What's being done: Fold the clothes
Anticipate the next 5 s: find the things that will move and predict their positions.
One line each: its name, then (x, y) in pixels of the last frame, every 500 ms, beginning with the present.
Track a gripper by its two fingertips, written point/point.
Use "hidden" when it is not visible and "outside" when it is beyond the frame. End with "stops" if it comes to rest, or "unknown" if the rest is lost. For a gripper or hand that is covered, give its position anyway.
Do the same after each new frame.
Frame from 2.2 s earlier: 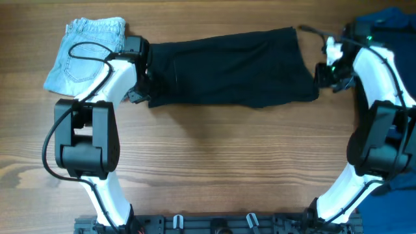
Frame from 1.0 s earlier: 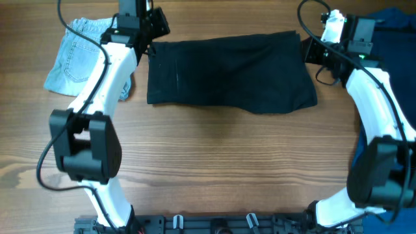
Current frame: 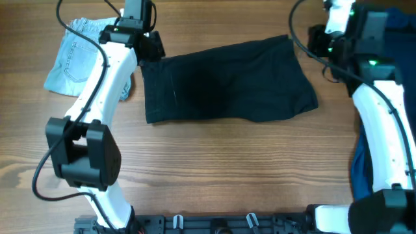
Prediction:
black shorts: (230, 83) (230, 83) (230, 83) (230, 83) (230, 83) (230, 83) (230, 83) (230, 83) (230, 83) (239, 83) (246, 83)
robot's left gripper: (146, 53)/(153, 51) (148, 59)/(158, 56) (148, 59)/(158, 57) (148, 60)/(158, 57) (148, 60)/(158, 57) (153, 47)/(173, 44) (191, 51)/(208, 57) (191, 53)/(205, 59) (174, 53)/(189, 57) (174, 53)/(185, 56) (162, 58)/(179, 62)
robot's right gripper: (311, 31)/(316, 31) (293, 54)/(304, 50) (285, 56)/(296, 52) (291, 52)/(291, 52) (286, 55)/(296, 51) (273, 60)/(285, 55) (274, 60)/(288, 55) (273, 61)/(277, 59) (279, 67)/(294, 63) (303, 72)/(303, 72) (302, 72)/(304, 72)

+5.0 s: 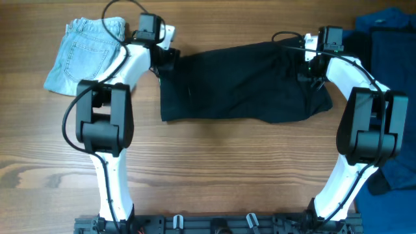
black shorts: (246, 83) (246, 83) (246, 83) (246, 83) (246, 83) (246, 83) (246, 83) (245, 83) (243, 83) (238, 85) (231, 88)
robot's left gripper: (162, 58)/(179, 62) (163, 64)/(166, 64) (159, 68)/(160, 68) (181, 26)/(181, 26) (192, 50)/(192, 50) (221, 39)/(225, 40) (219, 51)/(222, 51) (141, 93)/(164, 84) (162, 125)/(182, 111) (173, 121)/(173, 121) (152, 97)/(154, 96)
robot's right gripper: (302, 72)/(304, 72) (302, 72)/(305, 72) (302, 73)/(305, 72) (309, 33)/(309, 33) (286, 50)/(288, 50) (297, 76)/(299, 76) (323, 102)/(323, 102) (306, 74)/(309, 74) (255, 85)/(256, 84) (246, 105)/(247, 105) (233, 107)/(234, 107)

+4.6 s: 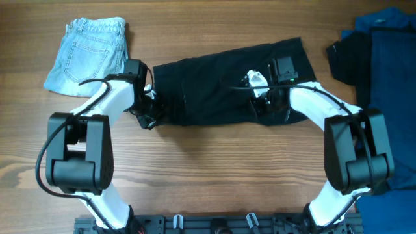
black shorts: (237, 86) (229, 88) (229, 89) (228, 89) (228, 89) (226, 87) (222, 81) (219, 79) stops
robot's left gripper: (171, 121)/(171, 121) (152, 103)/(156, 102) (126, 84)/(151, 71) (139, 91)/(162, 84) (157, 88)/(161, 88) (160, 75)/(160, 75) (160, 56)/(161, 56) (166, 52)/(167, 52) (168, 52)/(169, 52) (172, 51)/(173, 50) (174, 52)/(175, 52)
robot's right gripper: (244, 110)/(245, 109) (231, 99)/(232, 98) (230, 87)/(231, 86) (232, 85)/(233, 85) (232, 82)/(232, 82) (223, 103)/(223, 103) (212, 110)/(213, 110) (220, 78)/(220, 78) (205, 84)/(205, 84) (215, 48)/(215, 49) (207, 62)/(207, 62)

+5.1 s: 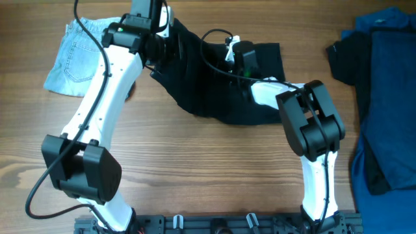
black shorts: (222, 77) (227, 78) (233, 78) (241, 81) (245, 82) stops
robot's left gripper: (176, 53)/(177, 53) (178, 50)/(178, 50) (192, 52)/(192, 52) (222, 59)/(223, 59) (252, 60)/(267, 63) (190, 46)/(208, 47) (145, 48)/(177, 45) stops
robot's right gripper: (209, 61)/(209, 61) (281, 77)/(282, 77) (303, 93)/(303, 93) (314, 99)/(314, 99) (311, 98)/(311, 98) (289, 82)/(294, 84) (281, 77)/(304, 83) (284, 78)/(309, 84) (284, 78)/(309, 84) (290, 58)/(308, 74) (264, 80)/(280, 87)

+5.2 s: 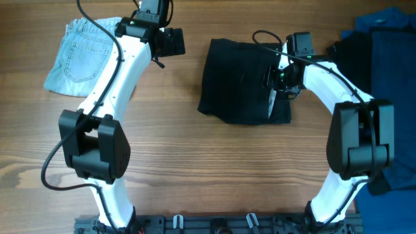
black shorts: (245, 82) (242, 81) (244, 74) (249, 71) (252, 71) stops
robot's left gripper: (145, 48)/(177, 45) (145, 48)/(177, 45) (145, 48)/(177, 45) (145, 48)/(177, 45) (145, 49)/(177, 45) (173, 25)/(177, 25) (222, 38)/(227, 39) (231, 42)/(233, 42) (235, 34)/(238, 34) (227, 29)/(230, 29) (205, 70)/(208, 70)
robot's right gripper: (261, 82)/(277, 86) (267, 79)/(267, 79) (269, 45)/(269, 45) (278, 49)/(278, 49) (283, 61)/(284, 61) (291, 48)/(291, 48) (269, 100)/(269, 100) (280, 69)/(280, 69) (277, 88)/(277, 88) (293, 16)/(294, 16) (272, 41)/(272, 41)

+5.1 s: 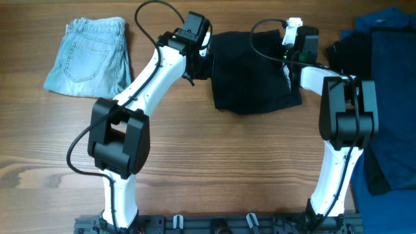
black shorts: (253, 73) (253, 73) (253, 73) (240, 73) (219, 73) (198, 73) (194, 73) (194, 73) (194, 73) (213, 87) (214, 94)
robot's left gripper: (205, 72)/(207, 73) (205, 68)/(209, 69) (199, 78)/(208, 78) (215, 97)/(239, 95) (180, 95)/(208, 97) (176, 50)/(179, 49) (194, 107)/(194, 107) (201, 99)/(201, 99) (232, 65)/(232, 65) (248, 101)/(248, 101) (214, 82)/(215, 82)
robot's right gripper: (272, 40)/(272, 40) (290, 72)/(290, 72) (289, 88)/(296, 89) (321, 70)/(341, 78) (317, 73)/(339, 82) (313, 73)/(342, 84) (314, 68)/(343, 79) stops

